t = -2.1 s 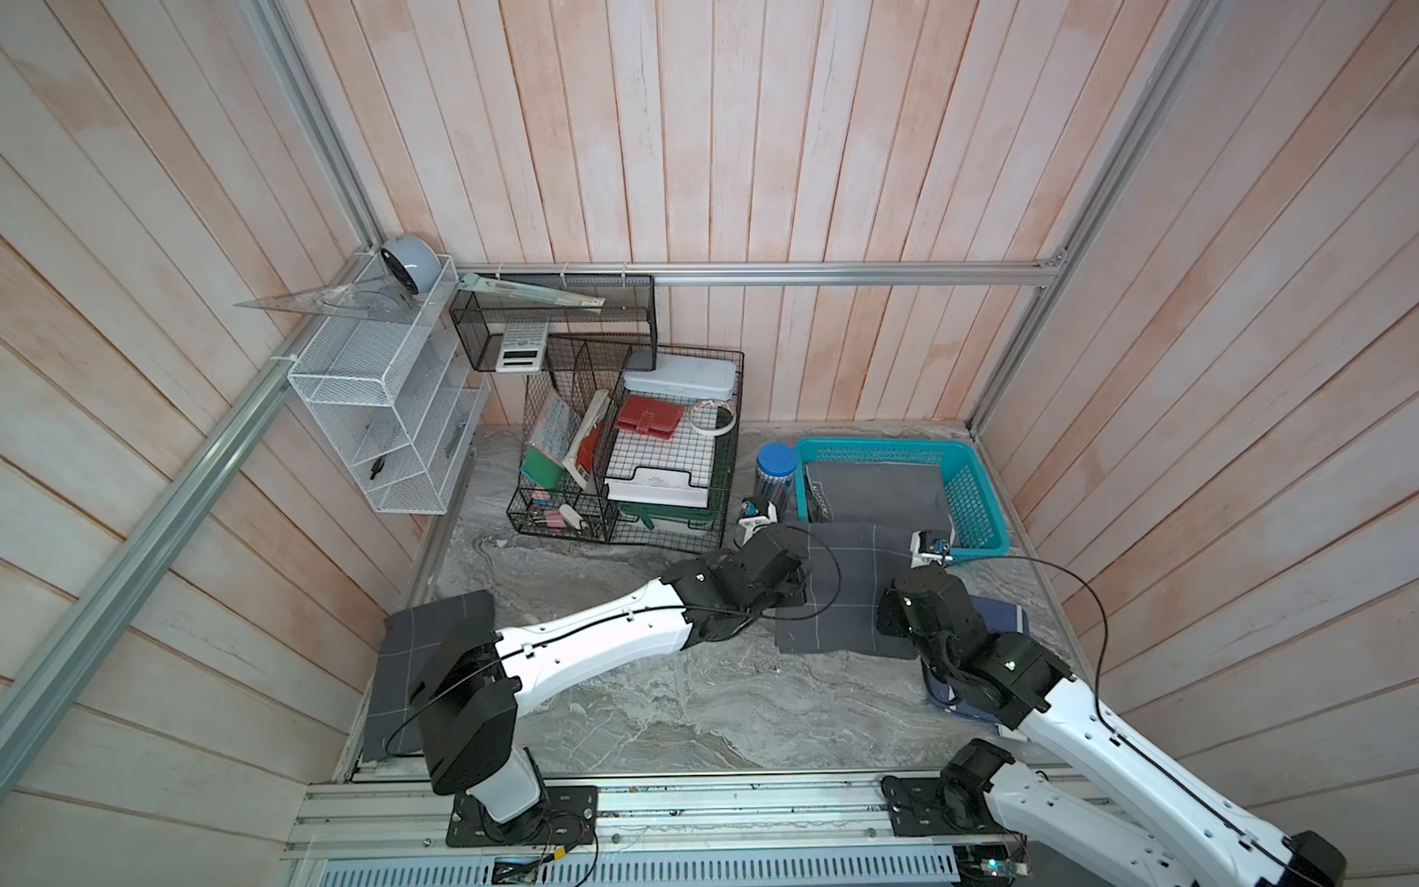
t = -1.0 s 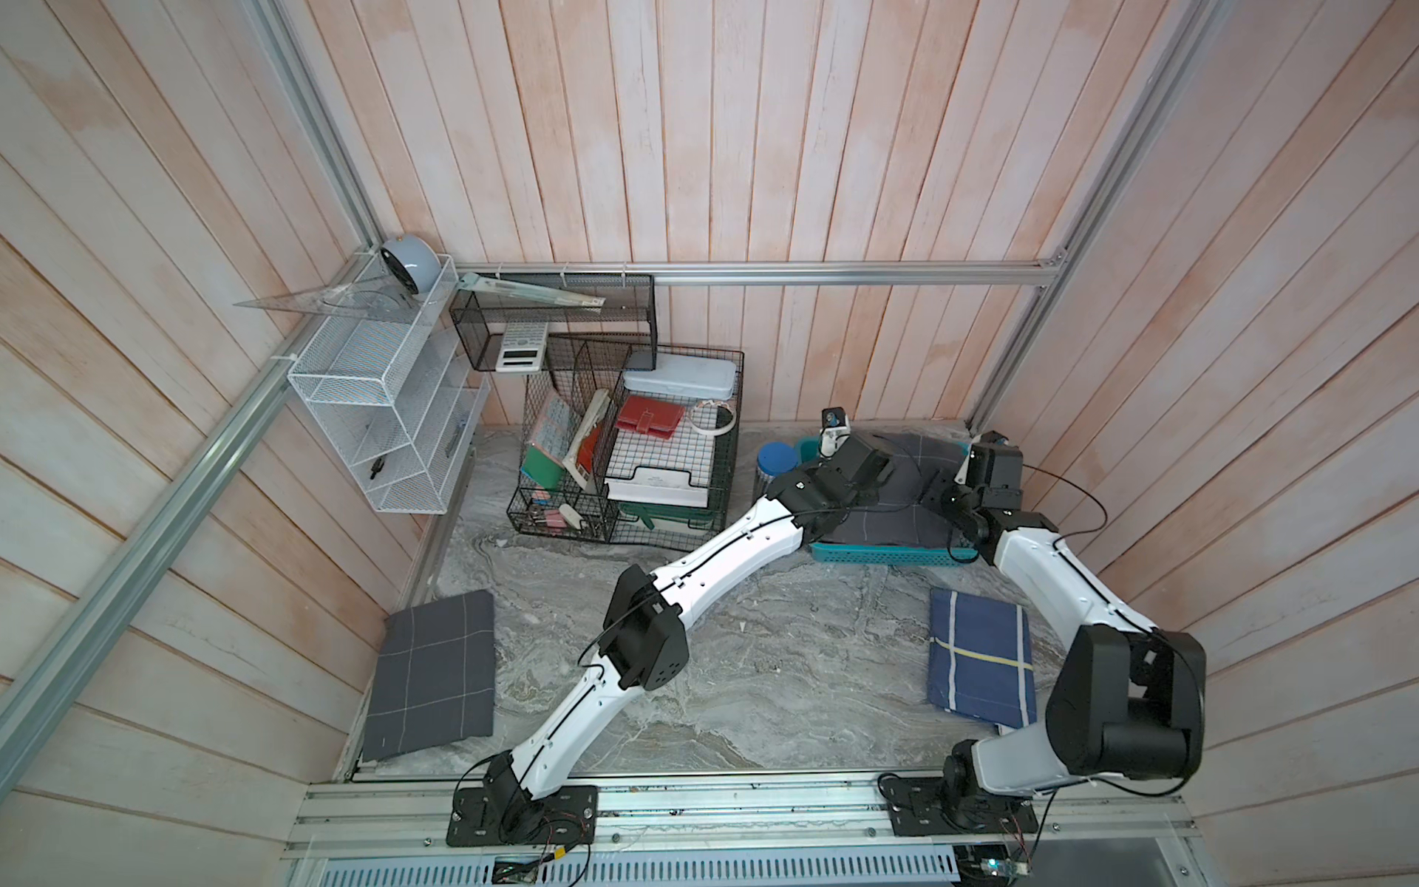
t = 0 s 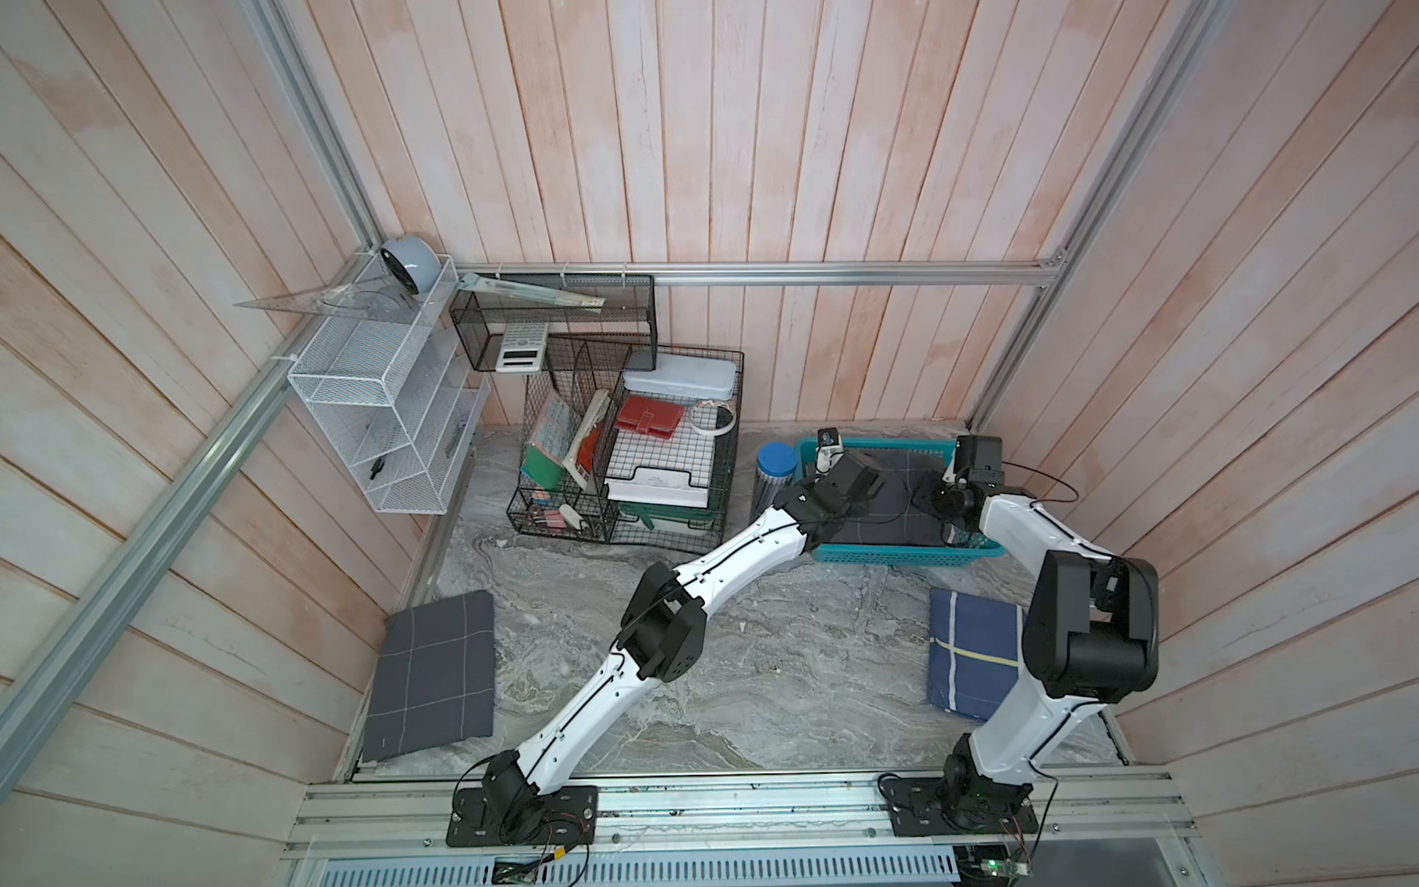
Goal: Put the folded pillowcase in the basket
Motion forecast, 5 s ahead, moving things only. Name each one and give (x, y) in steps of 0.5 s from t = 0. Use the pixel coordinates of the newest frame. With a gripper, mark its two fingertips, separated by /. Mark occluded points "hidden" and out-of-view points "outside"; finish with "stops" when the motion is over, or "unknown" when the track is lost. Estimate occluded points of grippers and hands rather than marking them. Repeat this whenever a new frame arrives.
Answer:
dark grey checked pillowcase: (432, 674) (432, 674) (432, 674) (432, 674) (432, 674) (432, 674) (434, 673) (446, 652) (521, 648) (581, 650) (592, 643)
robot's left gripper: (840, 485)/(844, 484) (825, 487)/(854, 484) (825, 475)/(861, 471) (729, 513)/(772, 504) (564, 565)/(613, 535) (460, 656)/(498, 605) (458, 700)/(489, 644) (490, 672)/(516, 617) (585, 639)/(615, 593) (578, 618)/(615, 575) (580, 661)/(628, 628)
robot's right gripper: (923, 496)/(927, 498) (917, 487)/(936, 497) (899, 477)/(916, 488) (915, 488)/(931, 503) (881, 490)/(908, 509) (810, 556)/(846, 562) (796, 613)/(835, 612) (806, 610)/(847, 610) (808, 608)/(850, 609) (806, 611)/(847, 612) (789, 623)/(830, 622)

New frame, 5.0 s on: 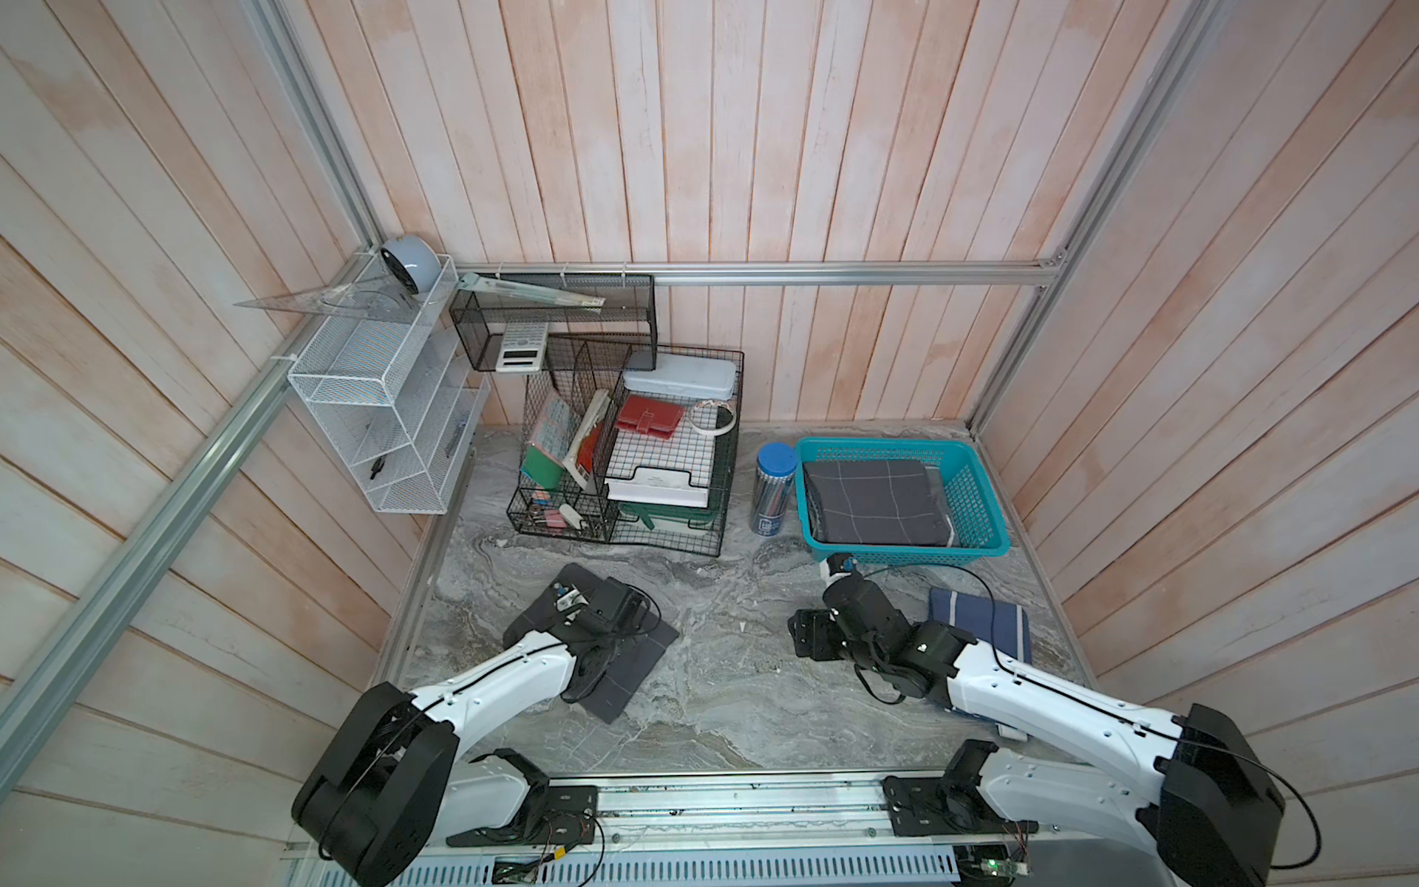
dark grey checked pillowcase: (592, 643) (655, 638) (664, 633) (672, 634) (710, 638) (734, 643) (752, 643) (800, 615) (880, 539) (898, 488) (889, 490)
robot's left gripper: (580, 661)/(628, 628) (666, 648)/(714, 620) (571, 623)/(616, 587) (581, 634)/(620, 608) (660, 624)/(682, 612) (670, 631)/(678, 627) (692, 631)/(696, 629) (732, 618)/(736, 617) (824, 522)/(829, 522) (857, 469)/(862, 468) (845, 472)/(849, 472)
robot's right gripper: (789, 623)/(830, 622) (789, 625)/(830, 623) (717, 627)/(754, 617) (692, 646)/(724, 634) (731, 647)/(765, 637) (785, 639)/(823, 637) (787, 642)/(804, 642) (837, 607)/(842, 608) (929, 543)/(934, 545) (949, 495)/(952, 498) (926, 485)/(930, 488)

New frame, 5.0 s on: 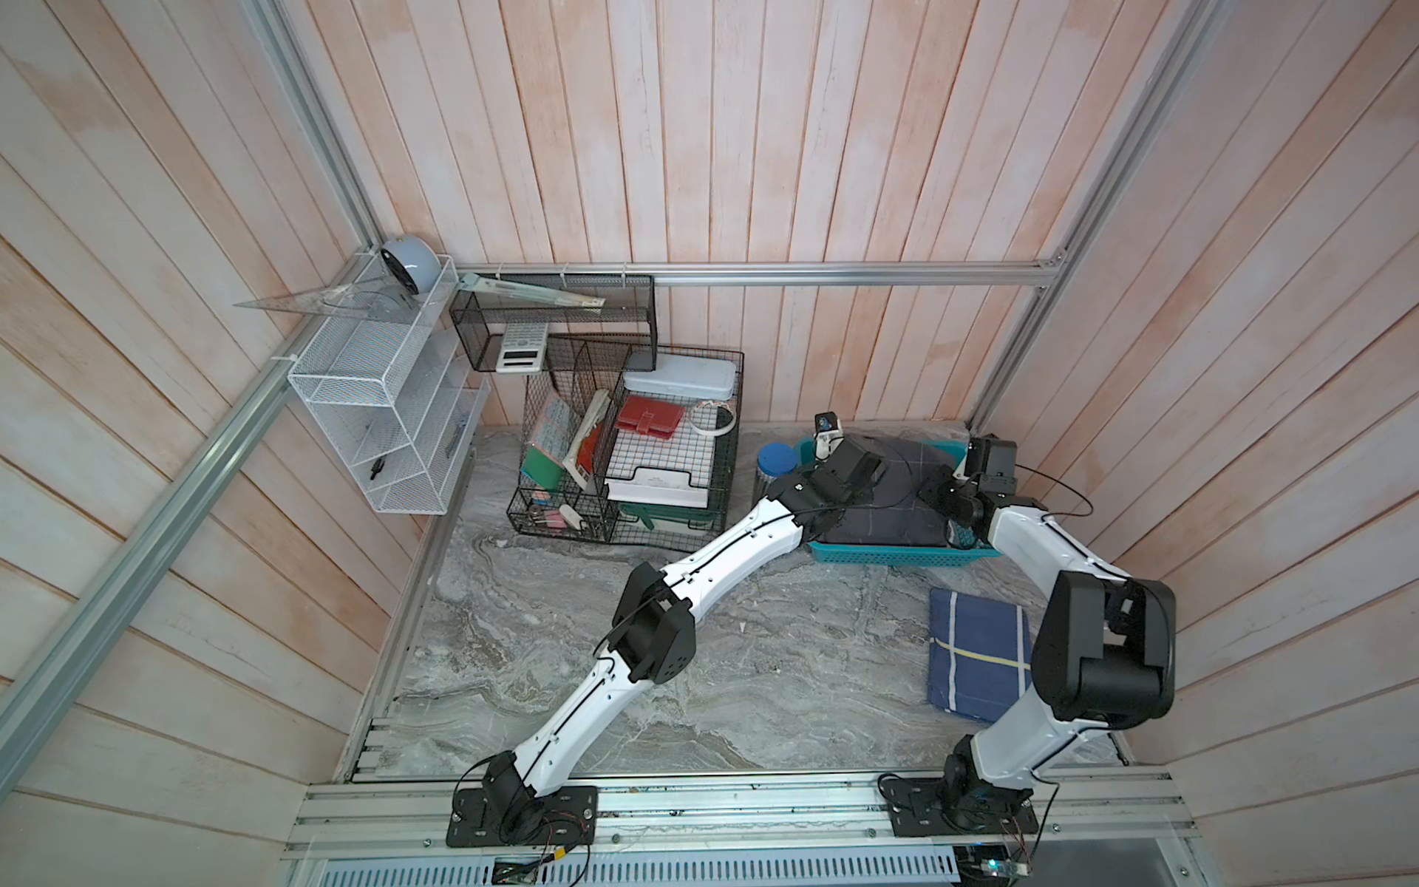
navy striped pillowcase: (980, 659) (980, 659) (980, 659) (980, 659) (980, 659) (980, 659) (980, 659) (980, 659) (980, 659) (976, 659) (917, 650)
robot's left gripper: (845, 472)/(849, 472) (833, 486)/(838, 486) (824, 492)/(854, 486) (819, 485)/(860, 479) (764, 517)/(806, 510) (710, 538)/(758, 529) (662, 585)/(712, 573) (649, 590)/(699, 577) stops
robot's right gripper: (926, 485)/(930, 488) (913, 486)/(920, 492) (915, 474)/(938, 488) (892, 472)/(914, 488) (914, 483)/(934, 501) (923, 492)/(951, 512) (929, 579)/(964, 606) (914, 577)/(946, 604) (913, 593)/(943, 618) (926, 614)/(954, 643) (872, 606)/(899, 628)

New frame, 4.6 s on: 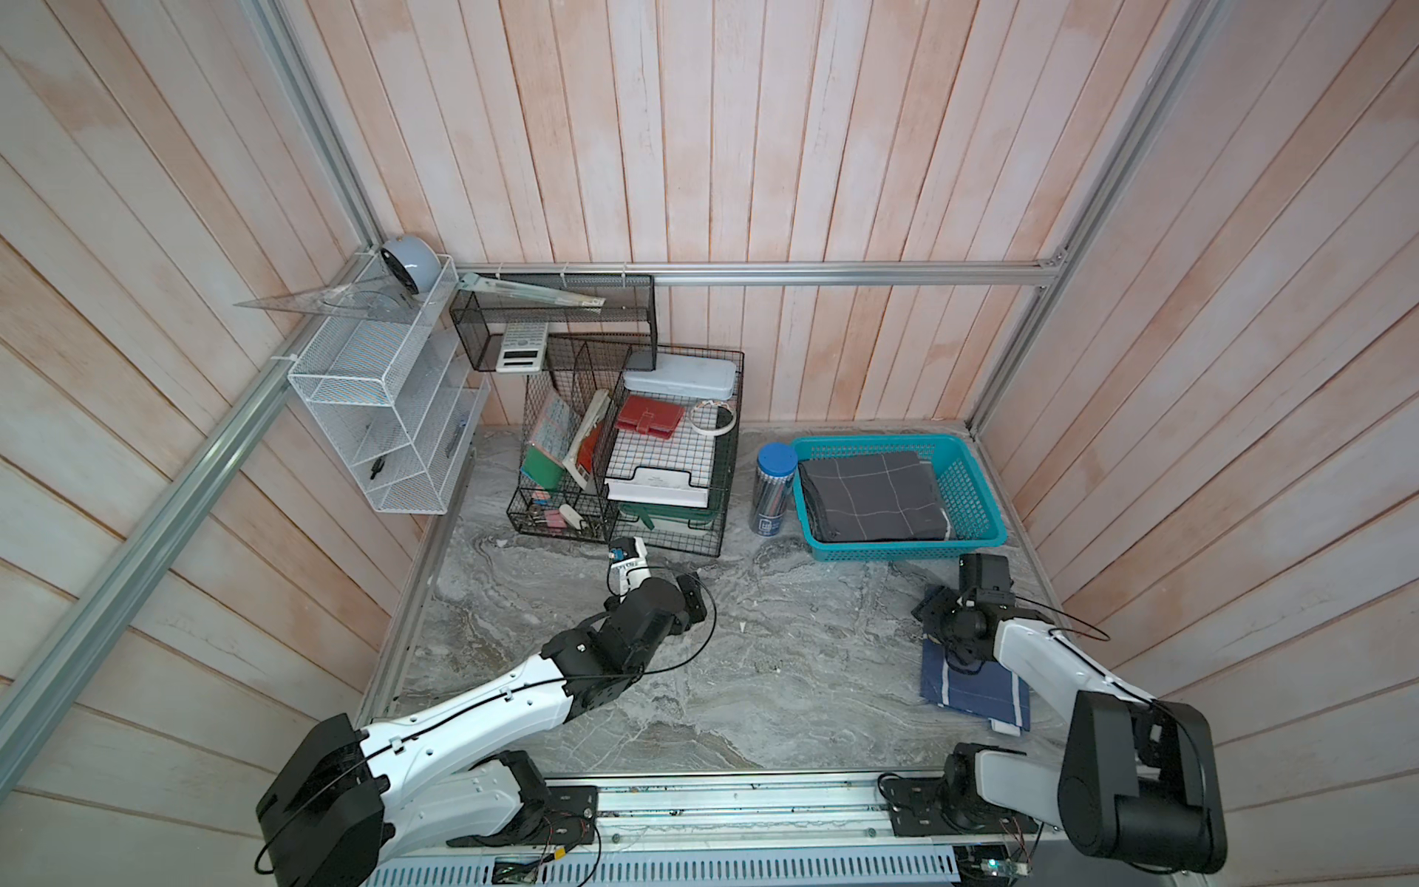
navy striped pillowcase: (976, 659) (902, 648) (850, 649) (837, 648) (830, 648) (813, 648) (797, 650) (798, 651) (821, 634) (872, 549) (890, 487)
robot's left gripper: (645, 592)/(696, 577) (639, 593)/(690, 578) (627, 604)/(677, 586) (731, 597)/(778, 596) (783, 620)/(816, 624) (744, 658)/(772, 660) (701, 621)/(738, 617) (742, 627)/(768, 626) (765, 625)/(767, 625) (829, 534)/(831, 534) (857, 471)/(859, 471)
robot's right gripper: (921, 611)/(948, 639) (850, 611)/(879, 631) (776, 641)/(809, 647) (859, 638)/(894, 653) (853, 644)/(886, 660) (824, 620)/(856, 633) (832, 619)/(865, 629) (836, 652)/(861, 662) (862, 629)/(865, 630) (915, 544)/(918, 546) (929, 474)/(931, 476)

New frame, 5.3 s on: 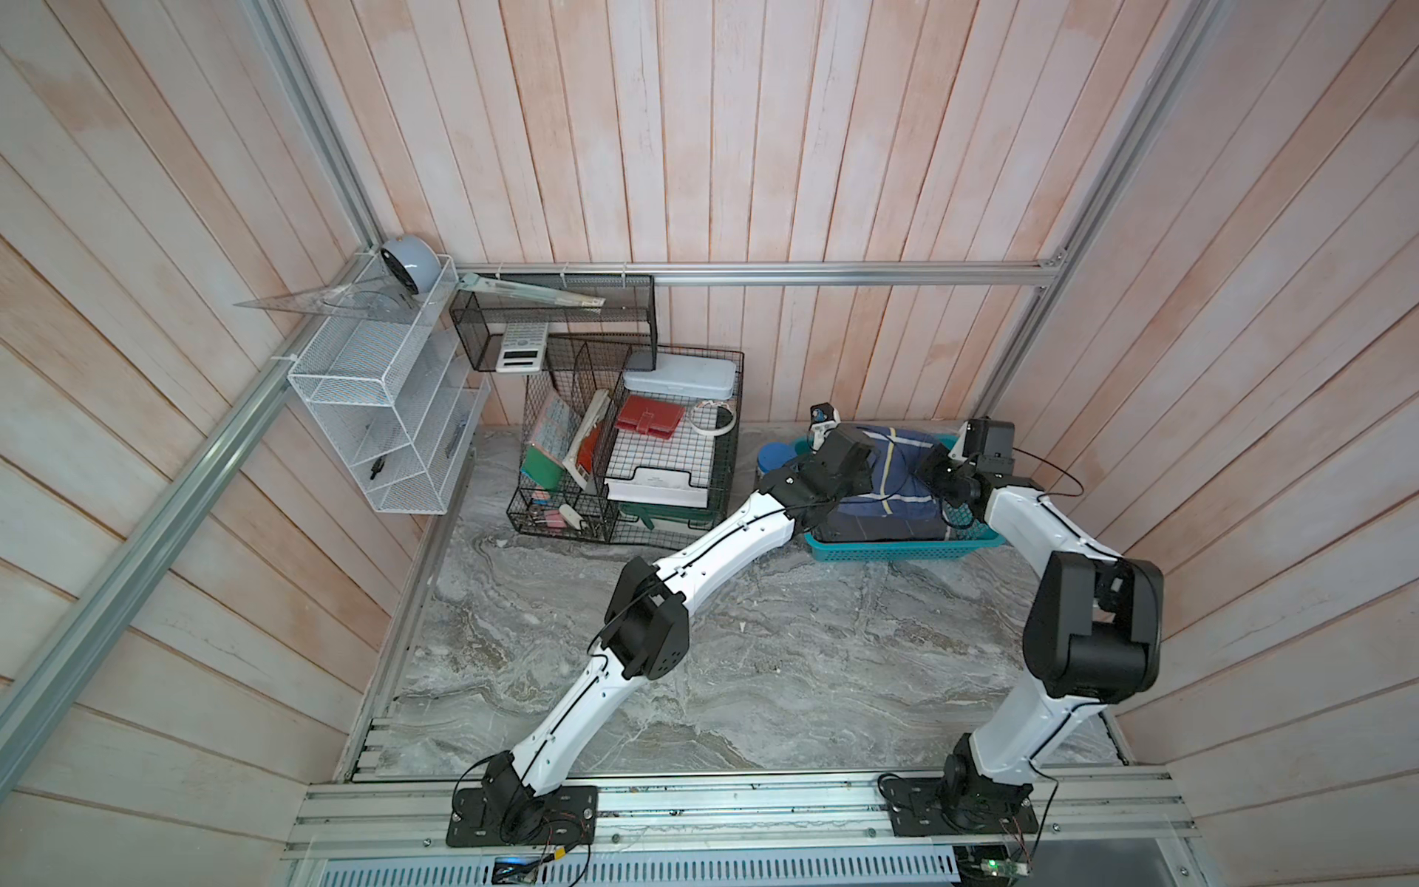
robot's left gripper: (850, 463)/(851, 463) (839, 481)/(843, 480) (816, 495)/(844, 487) (818, 487)/(850, 477) (818, 491)/(851, 482) (815, 489)/(849, 480) (811, 495)/(844, 486) (808, 485)/(845, 475) (747, 490)/(802, 483) (513, 553)/(569, 524) (487, 584)/(544, 563)
robot's right gripper: (917, 466)/(919, 468) (899, 475)/(906, 480) (911, 463)/(935, 480) (903, 461)/(927, 477) (911, 471)/(912, 471) (925, 463)/(926, 464) (937, 469)/(937, 470) (916, 469)/(934, 483) (920, 480)/(954, 502) (923, 531)/(972, 555) (903, 562)/(959, 570)

